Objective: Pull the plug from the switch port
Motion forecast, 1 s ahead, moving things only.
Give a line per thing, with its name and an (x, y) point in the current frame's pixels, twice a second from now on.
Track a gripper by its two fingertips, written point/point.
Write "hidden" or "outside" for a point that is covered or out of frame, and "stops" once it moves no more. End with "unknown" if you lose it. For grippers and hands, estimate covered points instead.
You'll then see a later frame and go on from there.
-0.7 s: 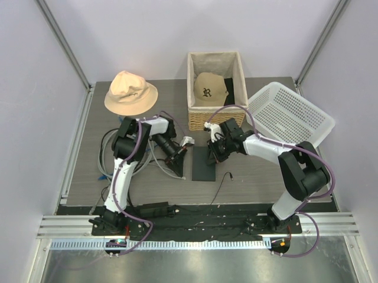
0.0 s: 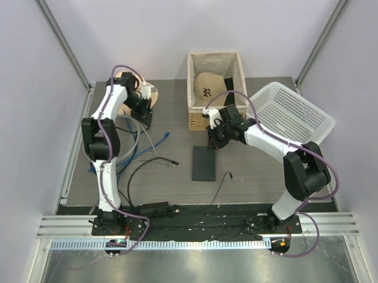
robot's left gripper: (151, 125)/(151, 125) (136, 100)/(154, 103) (139, 111)/(157, 114)
robot's right gripper: (209, 147)/(209, 147) (206, 141)/(213, 136) (223, 129)/(241, 121)

